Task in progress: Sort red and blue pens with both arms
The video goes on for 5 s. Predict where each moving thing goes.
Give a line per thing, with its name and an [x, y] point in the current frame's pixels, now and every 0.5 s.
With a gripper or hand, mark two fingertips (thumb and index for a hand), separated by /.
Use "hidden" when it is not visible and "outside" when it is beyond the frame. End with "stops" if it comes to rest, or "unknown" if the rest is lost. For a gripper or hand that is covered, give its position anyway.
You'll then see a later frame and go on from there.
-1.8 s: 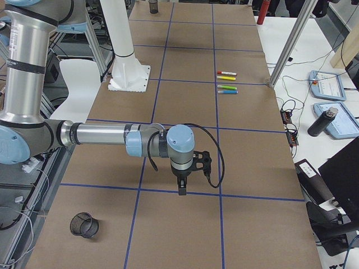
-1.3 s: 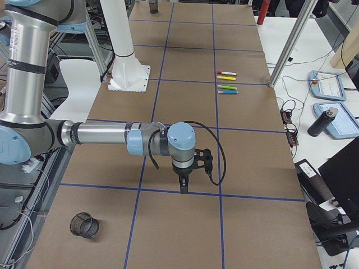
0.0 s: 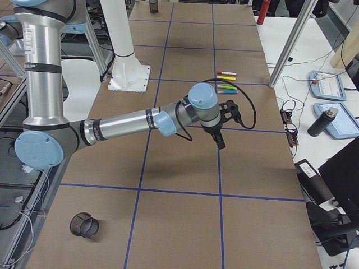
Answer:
robot's right gripper: [213, 128]/[221, 145] [218, 96]/[226, 109] [213, 80]/[216, 91] [218, 76]/[219, 85] [219, 80]/[219, 88] [219, 86]/[220, 93] [220, 89]/[220, 94] [221, 90]/[222, 94] stops

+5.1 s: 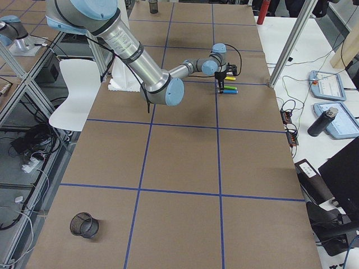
blue pen: [228, 92] [226, 86] [222, 87] [214, 103] [205, 118] [191, 136] [170, 155] [148, 173] [123, 184] [98, 195] [89, 200]
robot's right gripper: [221, 91]/[222, 93] [221, 84]/[221, 85] [214, 86]/[214, 88] [208, 97]/[209, 99] [200, 114]/[201, 116] [184, 139]/[185, 141] [162, 155]/[163, 158] [137, 173]/[136, 177] [106, 186]/[104, 190] [86, 190]/[83, 193] [80, 189]/[76, 192]

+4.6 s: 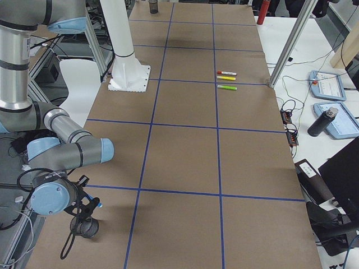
blue pen: [91, 198] [89, 201] [86, 205] [83, 208] [83, 211] [83, 215] [83, 219] [84, 223] stops
robot's right gripper: [82, 189]/[79, 192] [80, 191]/[76, 194] [80, 193]/[76, 195] [80, 195]/[76, 197] [79, 198]/[76, 200] [78, 203]/[74, 205] [79, 206]/[73, 209] [84, 208]/[66, 218] [98, 215]/[76, 231] [160, 199]/[143, 221] [220, 160]/[216, 184]

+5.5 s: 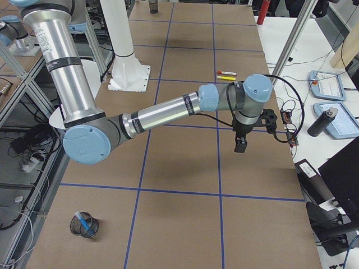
green-handled reacher tool: hidden hidden [21, 212] [24, 214] [27, 216] [35, 205] [43, 194] [50, 176] [55, 152] [55, 142] [40, 169]
hand on the left: outside outside [4, 233]/[7, 240] [9, 225]/[11, 230] [15, 214]/[16, 218] outside outside outside outside outside outside
hand on the right: outside outside [8, 205]/[14, 200] outside outside outside [43, 170]/[46, 178] [46, 156]/[49, 164] [53, 130]/[54, 138] [55, 118]/[57, 126] [49, 141]/[52, 148]
robot's left gripper: outside/[208, 1] [213, 3]/[209, 5] [216, 12]/[213, 14] [218, 26]/[216, 30] [221, 39]/[219, 43] [222, 46]/[220, 52] [221, 55]/[220, 62] [219, 61]/[219, 69] [221, 66]/[221, 73] [219, 70]/[219, 75] [218, 72]/[218, 75]
robot's right gripper: [235, 132]/[237, 151] [230, 142]/[232, 160] [219, 152]/[220, 170] [198, 158]/[199, 177] [194, 159]/[194, 177] stops

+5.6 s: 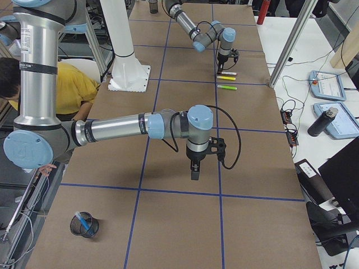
white pen with red cap: [227, 73] [220, 60] [214, 47] [208, 32] [203, 14] hidden hidden hidden hidden hidden hidden
green-handled reacher tool: [22, 202] [32, 186] [42, 170] [50, 157] [49, 159] [47, 160] [45, 161] stops
hand on the left: outside outside outside [57, 113]/[58, 117] [60, 115]/[64, 118] [60, 115]/[65, 117] stops
hand on the right: [40, 170]/[46, 176] [46, 148]/[50, 154] [52, 125]/[55, 132] [56, 107]/[58, 114] [56, 107]/[58, 115] [57, 107]/[59, 114] [59, 107]/[60, 113] stops
robot's left gripper: [219, 73]/[218, 74] [218, 66]/[218, 68] [209, 50]/[209, 51] [199, 32]/[198, 33] [195, 13]/[194, 14] outside/[190, 1] outside outside outside outside outside

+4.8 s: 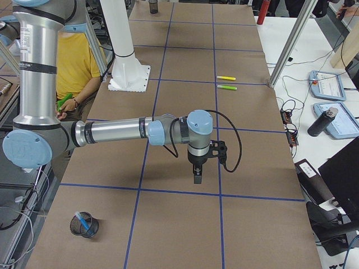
green-handled reacher tool: [43, 161] [43, 161] [44, 161] [53, 149] [56, 143] stops

